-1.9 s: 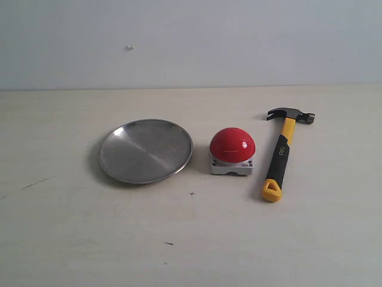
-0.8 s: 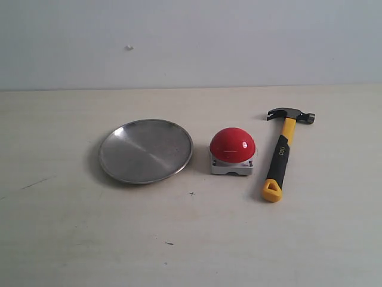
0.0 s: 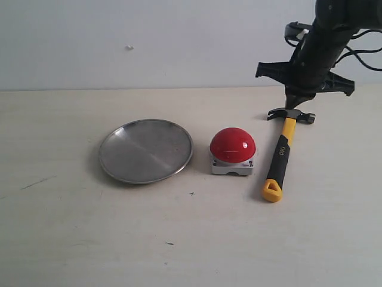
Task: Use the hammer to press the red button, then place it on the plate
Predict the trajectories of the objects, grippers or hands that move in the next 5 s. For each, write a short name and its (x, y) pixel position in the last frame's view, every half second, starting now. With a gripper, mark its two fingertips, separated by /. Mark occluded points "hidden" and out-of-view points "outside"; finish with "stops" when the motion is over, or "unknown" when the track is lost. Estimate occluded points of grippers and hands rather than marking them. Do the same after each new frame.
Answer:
yellow and black claw hammer: (282, 151) (282, 151) (282, 151) (283, 151) (284, 151) (285, 151) (289, 149) (302, 134) (328, 115) (376, 120) (378, 129)
robot's right gripper: (289, 106)/(289, 106) (277, 119)/(291, 122) (286, 111)/(310, 114) (279, 125)/(300, 134) (280, 125)/(301, 133) (282, 130)/(302, 137) (285, 135)/(301, 139) (287, 105)/(301, 104) (308, 76)/(326, 76) (377, 64)/outside outside

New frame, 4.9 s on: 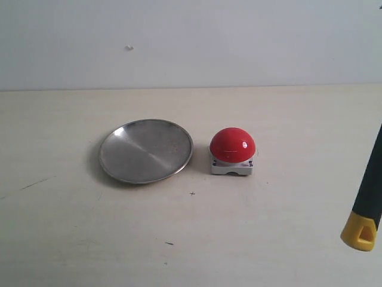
yellow and black claw hammer: (381, 129) (368, 130) (313, 139) (268, 141) (267, 127) (268, 129) (267, 128) (266, 127) (265, 124) (263, 126) (239, 123)
robot's left gripper: outside outside outside outside (175, 154)/(191, 161) (241, 136)/(264, 151) (262, 134)/(290, 150) (262, 146)/(285, 158) (265, 147)/(280, 154) (261, 148)/(274, 155) (247, 142)/(259, 148)
robot's right gripper: outside (366, 70)/outside (285, 96)/(303, 100) (257, 93)/(273, 97) (255, 81)/(272, 85) (257, 87)/(274, 91) (256, 85)/(273, 90) (256, 83)/(273, 89) (255, 83)/(272, 88) (257, 99)/(282, 103) (259, 104)/(287, 109)

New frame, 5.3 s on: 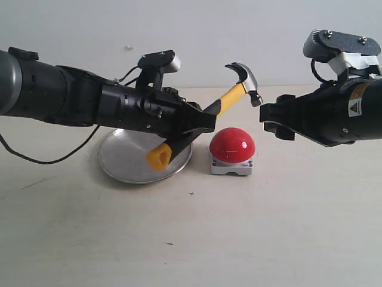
yellow and black claw hammer: (207, 116) (195, 106) (191, 109) (191, 122) (189, 135) (184, 145) (179, 141) (177, 116) (136, 73) (109, 100) (105, 111)
robot's left gripper: (207, 124)/(219, 125) (188, 100)/(202, 105) (178, 125)/(192, 133) (184, 135)/(197, 144) (183, 136)/(197, 144) (176, 142)/(190, 150) (181, 113)/(196, 121) (179, 138)/(192, 146) (135, 72)/(152, 74) (95, 99)/(110, 98) (107, 117)/(120, 119)
robot's right gripper: (263, 125)/(303, 129) (280, 106)/(303, 105) (378, 93)/(378, 93) outside outside outside stops

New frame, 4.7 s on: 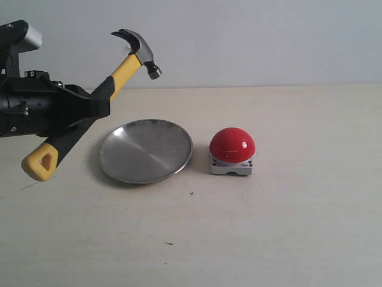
yellow and black claw hammer: (97, 105) (110, 115) (102, 116) (120, 117) (136, 122) (138, 133) (135, 136) (148, 128) (150, 139) (151, 144) (150, 147)
robot's left gripper: (96, 105)/(110, 104) (109, 118)/(122, 120) (102, 121)/(111, 118) (108, 118)/(119, 114) (131, 130)/(143, 128) (154, 144)/(165, 145) (113, 130)/(127, 131) (146, 142)/(158, 142) (150, 142)/(160, 140) (150, 146)/(160, 144) (151, 151)/(161, 148)

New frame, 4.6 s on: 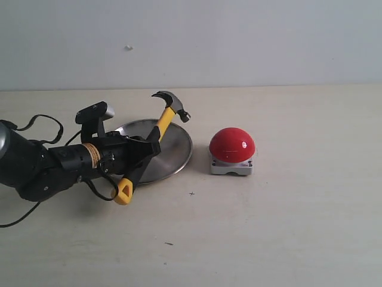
yellow and black claw hammer: (151, 145) (150, 148) (150, 150) (150, 152) (153, 153) stops
robot's left gripper: (151, 150)/(161, 147) (150, 155)/(160, 152) (149, 155)/(159, 152) (147, 152)/(163, 147) (132, 110)/(133, 110) (67, 95)/(68, 95) outside outside outside outside outside

